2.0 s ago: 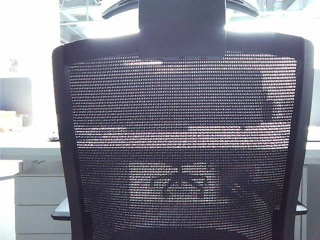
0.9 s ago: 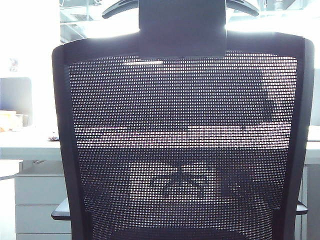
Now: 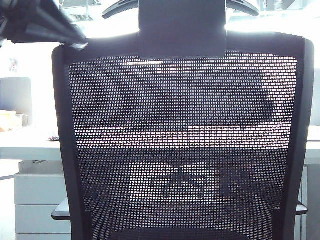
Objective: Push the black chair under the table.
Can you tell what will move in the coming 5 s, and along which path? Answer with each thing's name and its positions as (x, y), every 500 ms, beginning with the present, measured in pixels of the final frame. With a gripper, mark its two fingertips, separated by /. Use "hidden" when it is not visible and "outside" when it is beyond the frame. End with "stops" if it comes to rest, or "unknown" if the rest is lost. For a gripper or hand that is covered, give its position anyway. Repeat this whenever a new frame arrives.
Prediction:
black mesh office chair: (182, 137) (182, 137) (182, 137) (180, 137) (180, 137) (180, 138) (179, 139) (179, 140) (180, 141) (179, 142) (177, 143)
robot's left gripper: (81, 40)/(81, 40) (77, 64)/(77, 64) (76, 81)/(76, 81) (69, 75)/(69, 75) (71, 70)/(71, 70) (81, 80)/(81, 80) (85, 82)/(85, 82) (89, 82)/(89, 82) (101, 89)/(101, 89) (110, 91)/(110, 91) (114, 92)/(114, 92)
robot's right gripper: outside (290, 26)/(290, 26) (296, 60)/(296, 60) (284, 65)/(284, 65) (283, 63)/(283, 63) (274, 70)/(274, 70) (264, 78)/(264, 78) (261, 76)/(261, 76) (258, 82)/(258, 82) (248, 85)/(248, 85) (241, 87)/(241, 87)

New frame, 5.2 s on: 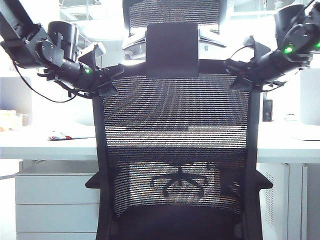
robot's left gripper: (114, 91)/(114, 91) (117, 91)/(117, 91) (111, 80)/(111, 80) (89, 22)/(89, 22) outside outside outside outside outside outside outside
robot's right gripper: (237, 89)/(237, 89) (233, 89)/(233, 89) (243, 80)/(243, 80) (271, 13)/(271, 13) outside outside outside stops

